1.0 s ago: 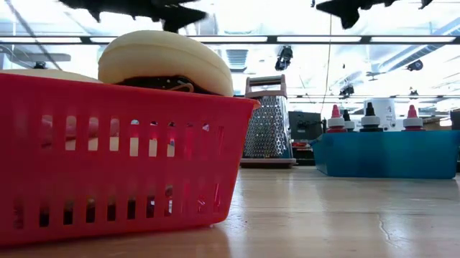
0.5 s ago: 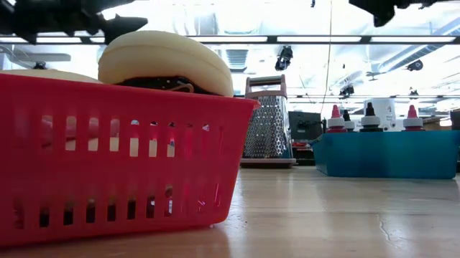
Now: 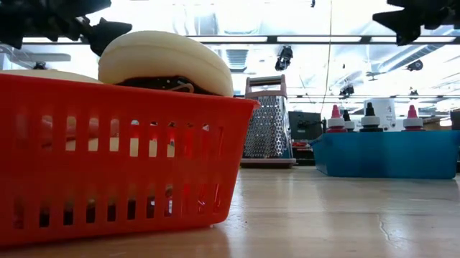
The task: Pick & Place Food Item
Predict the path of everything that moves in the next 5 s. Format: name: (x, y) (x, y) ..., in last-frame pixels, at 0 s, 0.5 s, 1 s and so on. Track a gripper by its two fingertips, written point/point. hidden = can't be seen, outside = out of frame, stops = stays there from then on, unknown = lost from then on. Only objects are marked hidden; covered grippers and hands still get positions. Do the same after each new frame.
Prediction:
robot's left gripper: (132, 16)/outside (126, 21)/outside (127, 30)/(105, 9) (128, 33)/(106, 11) (129, 40)/(110, 21) (119, 21)/(96, 0) (112, 42)/(89, 21) (111, 45)/(87, 25) (112, 46)/(90, 26) (115, 54)/(95, 36) (115, 55)/(95, 36)
robot's right gripper: (385, 3)/(371, 20) (367, 21)/(359, 36) (358, 53)/(350, 64) (376, 42)/(358, 54) (414, 18)/(379, 33) (416, 20)/(380, 36) (402, 29)/(373, 44) (406, 30)/(375, 45) (389, 45)/(366, 57) (388, 50)/(365, 61) (388, 54)/(365, 69)

